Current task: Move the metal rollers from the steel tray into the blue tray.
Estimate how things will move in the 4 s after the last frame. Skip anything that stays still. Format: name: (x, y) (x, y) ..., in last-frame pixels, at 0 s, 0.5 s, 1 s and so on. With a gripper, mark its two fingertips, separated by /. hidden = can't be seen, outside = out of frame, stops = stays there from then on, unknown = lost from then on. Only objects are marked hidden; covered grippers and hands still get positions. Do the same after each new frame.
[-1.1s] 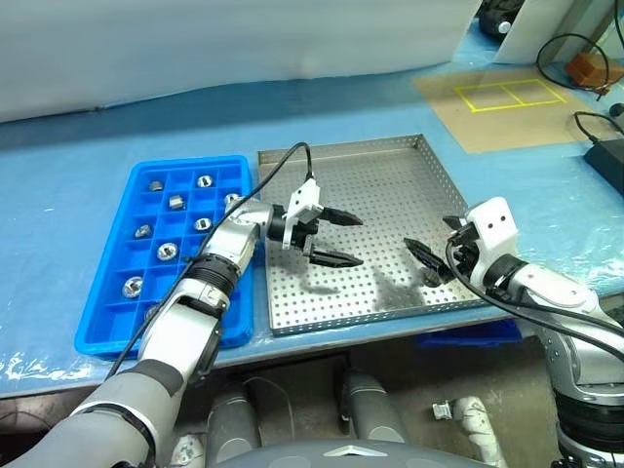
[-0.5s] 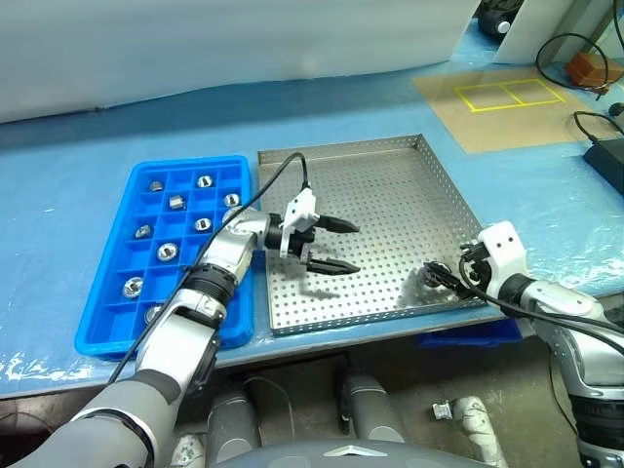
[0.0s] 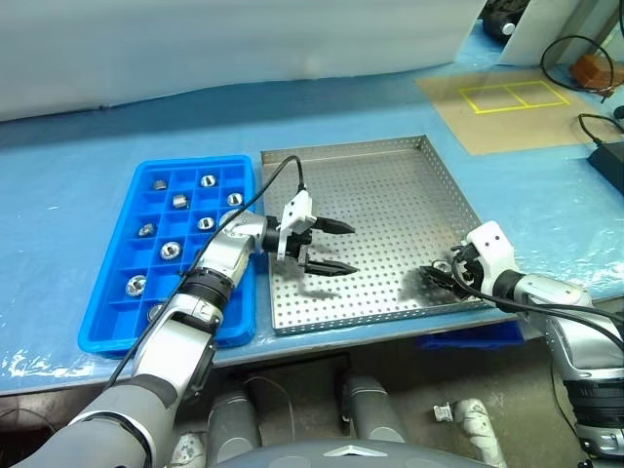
metal roller: (440, 271) (447, 266) (406, 224) (332, 201) (281, 226) (269, 257) (265, 283) (254, 296) (239, 304)
left gripper: (355, 230)/(359, 270) (356, 229)/(359, 268) (311, 215)/(315, 253) (245, 211)/(255, 250) (195, 237)/(215, 276) (189, 245)/(213, 285) (191, 245)/(214, 285) (226, 226)/(247, 262) (281, 199)/(298, 231)
right gripper: (419, 267)/(451, 250) (430, 264)/(447, 254) (388, 224)/(403, 211) (314, 205)/(325, 188) (269, 236)/(269, 216) (259, 268)/(256, 240) (259, 291)/(253, 253) (295, 262)/(302, 229) (359, 214)/(385, 189)

